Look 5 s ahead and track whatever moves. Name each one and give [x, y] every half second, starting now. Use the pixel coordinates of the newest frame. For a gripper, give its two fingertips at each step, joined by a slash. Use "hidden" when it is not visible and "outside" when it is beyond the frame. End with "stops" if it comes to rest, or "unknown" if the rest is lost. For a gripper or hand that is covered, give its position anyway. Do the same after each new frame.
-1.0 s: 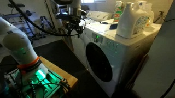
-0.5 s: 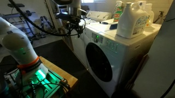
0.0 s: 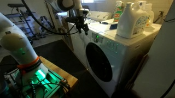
gripper: [87, 35]/[81, 33] [88, 39]/[84, 37] [90, 39]/[85, 37] [94, 39]/[89, 38] [96, 41]/[92, 39] [96, 42]/[94, 41] [96, 42]/[94, 41] [96, 43]/[93, 40] [95, 43]/[93, 40] [97, 43]/[92, 38] [93, 41]/[87, 38]

